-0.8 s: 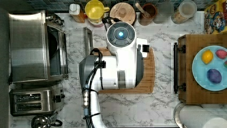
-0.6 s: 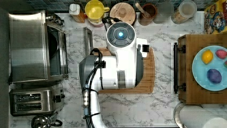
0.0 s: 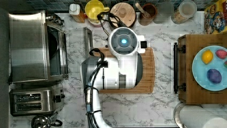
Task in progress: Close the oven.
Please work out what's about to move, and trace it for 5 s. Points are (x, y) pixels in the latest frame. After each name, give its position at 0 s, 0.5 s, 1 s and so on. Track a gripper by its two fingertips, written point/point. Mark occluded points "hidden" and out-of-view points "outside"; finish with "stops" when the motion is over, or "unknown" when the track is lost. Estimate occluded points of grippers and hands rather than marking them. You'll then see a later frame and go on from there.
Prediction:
glass toaster oven door: (79, 53) (79, 53) (79, 53) (79, 53) (79, 53) (79, 53) (79, 53) (79, 53) (79, 53) (77, 52) (75, 52)
gripper: (120, 50)/(117, 47) (114, 51)/(111, 50) (114, 51)/(111, 50) (109, 52)/(107, 52) (101, 50)/(98, 50) (95, 53)/(93, 53) (95, 53)/(93, 53) (95, 53)/(93, 53) (94, 54)/(92, 54) (93, 54)/(91, 54) (86, 53)/(84, 53)

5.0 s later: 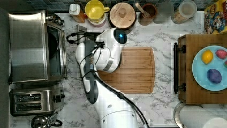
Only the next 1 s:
glass toaster oven door: (75, 52) (70, 51) (66, 51)
gripper: (86, 53)/(84, 53) (81, 52)/(78, 52) (69, 52)/(65, 52)

